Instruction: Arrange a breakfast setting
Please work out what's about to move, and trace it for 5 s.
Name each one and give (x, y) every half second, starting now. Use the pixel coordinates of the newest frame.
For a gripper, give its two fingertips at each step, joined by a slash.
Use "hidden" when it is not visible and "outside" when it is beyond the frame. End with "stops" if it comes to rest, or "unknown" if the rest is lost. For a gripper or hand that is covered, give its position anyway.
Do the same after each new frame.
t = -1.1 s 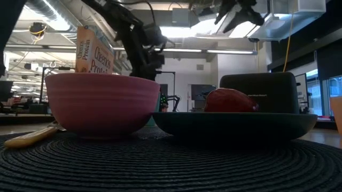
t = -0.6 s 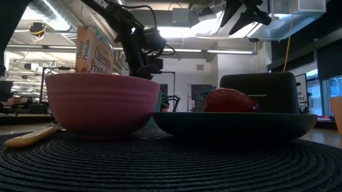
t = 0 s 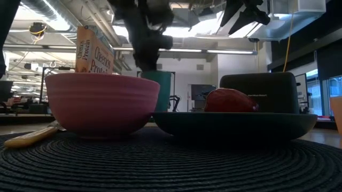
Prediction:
green cup: (156, 94) (156, 97) (168, 72) (149, 98) (143, 104) stops
robot's left gripper: (156, 85)/(156, 85) (158, 86)/(158, 86) (169, 64)/(169, 64) (146, 96)/(146, 96) (149, 90)/(150, 89) (175, 10)/(177, 4) outside (121, 27)/(121, 27) (107, 31)/(107, 31) (95, 34)/(95, 34) (89, 26)/(89, 26)
robot's right gripper: (221, 27)/(229, 34) (222, 27)/(229, 33) (224, 23)/(231, 29) (225, 23)/(231, 29) (230, 16)/(236, 23) outside (271, 6)/(271, 6) (270, 21)/(270, 21) (274, 30)/(274, 30) (276, 34)/(276, 34) (276, 33)/(276, 33)

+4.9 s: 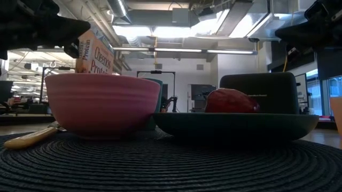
robot's left gripper: (90, 25)/(90, 25) (82, 32)/(82, 32) (83, 44)/(83, 44) stops
robot's right gripper: (276, 34)/(276, 34) (276, 35)/(276, 35) (274, 47)/(274, 47) stops

